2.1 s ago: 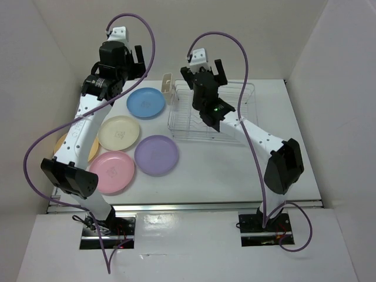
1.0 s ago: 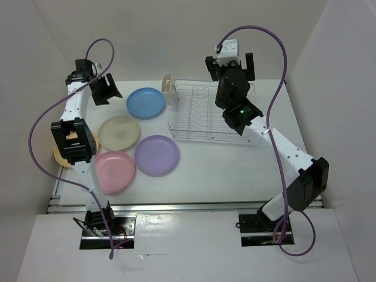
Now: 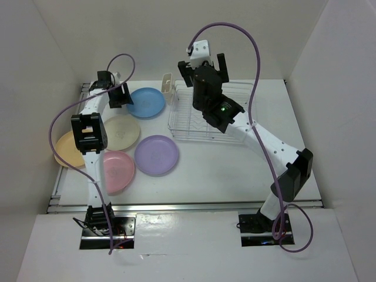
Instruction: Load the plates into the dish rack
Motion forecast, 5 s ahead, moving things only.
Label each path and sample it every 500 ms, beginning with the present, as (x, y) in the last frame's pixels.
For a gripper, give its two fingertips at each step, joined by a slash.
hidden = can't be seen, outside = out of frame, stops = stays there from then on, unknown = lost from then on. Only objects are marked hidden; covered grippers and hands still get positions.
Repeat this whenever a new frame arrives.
blue plate: (146, 103) (148, 103) (135, 85) (148, 69) (184, 67) (199, 79) (211, 81) (194, 85) (199, 89) stops
robot's left gripper: (123, 107)/(133, 104) (132, 104)/(132, 104) (114, 97)/(114, 97) (132, 58)/(132, 58) (167, 54)/(167, 54) (188, 66)/(188, 66) (200, 69)/(200, 69) (181, 63)/(188, 79) (179, 66)/(190, 81) (93, 83)/(107, 82) (101, 130)/(111, 127)
robot's right gripper: (195, 68)/(220, 63) (192, 70)/(216, 65) (191, 75)/(215, 69) (196, 71)/(220, 65) (213, 64)/(239, 60) (222, 66)/(249, 64) (220, 72)/(246, 68) (218, 74)/(243, 70) (214, 79)/(239, 74) (215, 82)/(238, 77) (212, 85)/(235, 79)

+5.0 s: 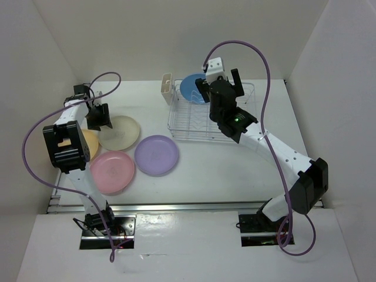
cream plate: (119, 133) (118, 130) (119, 124) (124, 108) (144, 81) (186, 70) (192, 73) (200, 80) (197, 80) (198, 82) (199, 96)
robot's left gripper: (101, 130)/(111, 127) (95, 120)/(106, 119) (101, 123)/(107, 122) (106, 116)/(106, 116) (106, 65)/(106, 65) (171, 48)/(171, 48) (181, 59)/(181, 59) (190, 64)/(190, 64) (191, 64)/(191, 64) (192, 65)/(192, 65) (191, 80)/(192, 82)
robot's right gripper: (212, 85)/(235, 79) (211, 86)/(234, 80) (211, 85)/(234, 79) (210, 84)/(233, 78) (209, 85)/(232, 78) (210, 85)/(233, 79) (216, 87)/(239, 81) stops

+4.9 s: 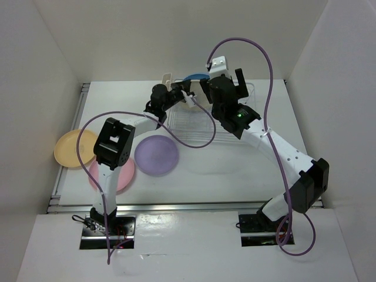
yellow plate: (76, 148) (76, 148) (76, 148) (76, 148) (77, 146) (77, 148) (95, 129) (138, 111) (131, 114) stops
robot's left gripper: (191, 80)/(191, 81) (187, 78)/(192, 88) (138, 64)/(156, 69) (78, 126)/(92, 117) (86, 143)/(99, 138) (94, 139)/(99, 138) (112, 125)/(112, 125) (155, 111)/(155, 111) (143, 113)/(151, 113) (138, 103)/(148, 104) (104, 98)/(114, 97)
robot's right gripper: (218, 87)/(241, 82) (218, 88)/(240, 82) (215, 92)/(237, 86) (217, 98)/(238, 92) (221, 98)/(243, 94) (220, 98)/(243, 94) (220, 98)/(243, 93) (220, 96)/(243, 92) (219, 94)/(242, 90) (218, 95)/(241, 91) (216, 97)/(238, 92)

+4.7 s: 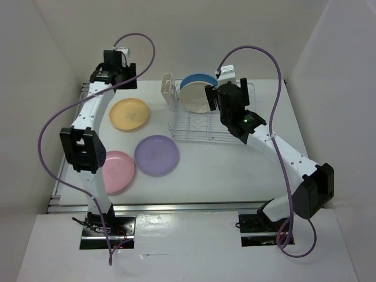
yellow plate: (129, 115) (133, 114) (136, 115) (139, 104) (153, 71) (192, 81) (200, 92) (200, 97) (194, 95) (191, 103) (197, 115)
robot's left gripper: (124, 86)/(136, 86) (108, 113)/(116, 112) (120, 114)/(120, 114) (115, 109)/(115, 109) (145, 61)/(145, 61) (185, 67)/(185, 67) (188, 78)/(188, 78) (184, 88)/(186, 91) (169, 77)/(179, 88) (131, 79)/(143, 85) (142, 83)/(152, 88)
robot's right gripper: (217, 96)/(239, 91) (216, 97)/(238, 92) (214, 92)/(236, 87) (213, 93)/(235, 88) (213, 93)/(235, 88) (218, 93)/(240, 89) (223, 93)/(246, 89) (224, 93)/(247, 89) (223, 97)/(246, 93) (215, 98)/(237, 92) (215, 98)/(237, 92)

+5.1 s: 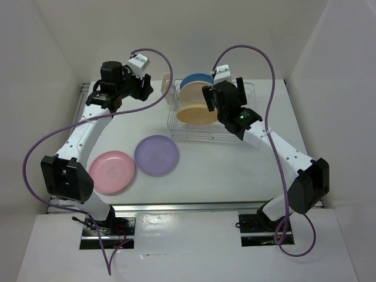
yellow plate: (198, 115) (198, 115) (198, 116) (198, 116) (198, 116) (198, 115) (198, 121) (197, 125) stops
purple plate: (156, 155) (156, 155) (156, 155) (162, 155) (161, 148) (157, 123) (187, 96) (195, 91) (198, 88) (198, 100) (199, 104)
robot's left gripper: (143, 84)/(153, 89) (127, 127)/(135, 128) (136, 143)/(140, 143) (141, 144)/(146, 144) (152, 146)/(152, 146) (126, 94)/(126, 94) (172, 84)/(172, 84) (182, 68)/(182, 68) (184, 76)/(184, 76) (187, 87)/(187, 87) (179, 83)/(186, 94)
robot's right gripper: (215, 98)/(237, 92) (214, 98)/(236, 93) (215, 100)/(236, 95) (215, 100)/(236, 94) (215, 102)/(237, 96) (215, 101)/(236, 96) (215, 101)/(237, 96) (218, 103)/(239, 97) (218, 103)/(240, 98) (219, 106)/(241, 101) (221, 105)/(243, 100)

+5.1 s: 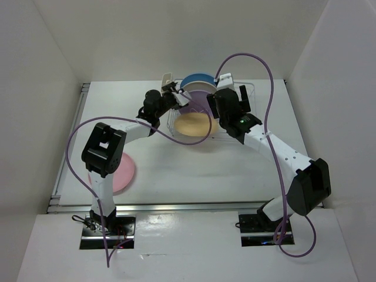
yellow plate: (196, 125) (196, 125) (196, 125) (196, 125) (198, 125) (199, 123) (199, 118) (199, 113) (199, 111) stops
robot's left gripper: (178, 83)/(186, 94) (178, 78)/(188, 93) (178, 112)/(186, 119) (178, 128)/(186, 136) (179, 132)/(187, 142) (180, 126)/(189, 134) (184, 114)/(193, 123) (182, 101)/(192, 110) (175, 95)/(185, 104) (128, 79)/(149, 86) (98, 129)/(112, 129)
robot's right gripper: (221, 106)/(242, 101) (221, 107)/(242, 102) (232, 87)/(254, 82) (234, 87)/(257, 83) (233, 87)/(257, 84) (232, 90)/(255, 86) (232, 90)/(255, 87) (231, 93)/(254, 89) (228, 97)/(251, 92) (229, 98)/(250, 94) (232, 104)/(253, 98)

